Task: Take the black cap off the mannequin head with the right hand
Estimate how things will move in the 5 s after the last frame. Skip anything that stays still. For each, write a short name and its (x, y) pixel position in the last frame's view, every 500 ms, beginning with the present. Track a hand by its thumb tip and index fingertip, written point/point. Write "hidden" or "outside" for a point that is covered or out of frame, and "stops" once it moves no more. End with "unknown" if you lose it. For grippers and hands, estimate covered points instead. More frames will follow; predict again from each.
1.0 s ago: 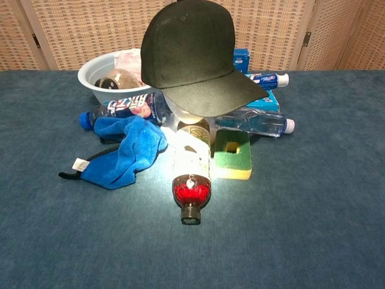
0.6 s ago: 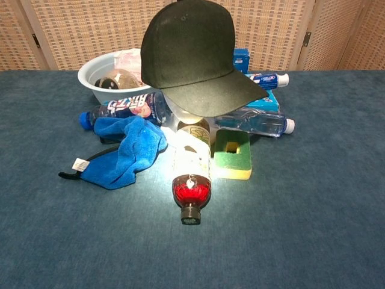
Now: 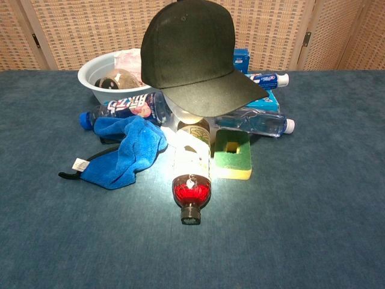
black baseball cap: (197, 59) (197, 59) (197, 59) (197, 59) (197, 59) (193, 56) (193, 53) (194, 48) (190, 38) (182, 23) (181, 6)
right robot hand: outside (366, 106)/(343, 55) (303, 104)/(283, 53) (269, 110)/(252, 69) (256, 108)/(244, 68) (245, 100)/(233, 68) (242, 87)/(229, 63) (244, 70)/(231, 55) (242, 40)/(230, 29) (229, 4)/(217, 0) outside

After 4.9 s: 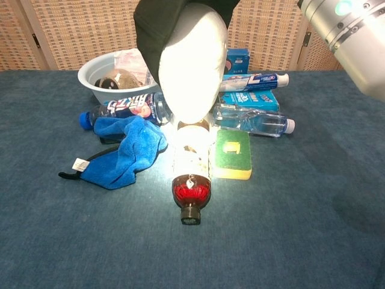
black baseball cap: (180, 8) (187, 0) (206, 2) (249, 2) (263, 13) (261, 23) (260, 28) (259, 55) (270, 72) (278, 80) (280, 83)
right robot hand: outside outside outside outside outside outside (284, 12)/(276, 0) (289, 46)/(278, 24) (301, 72)/(289, 12) (329, 74)/(324, 2) (353, 67)/(355, 0)

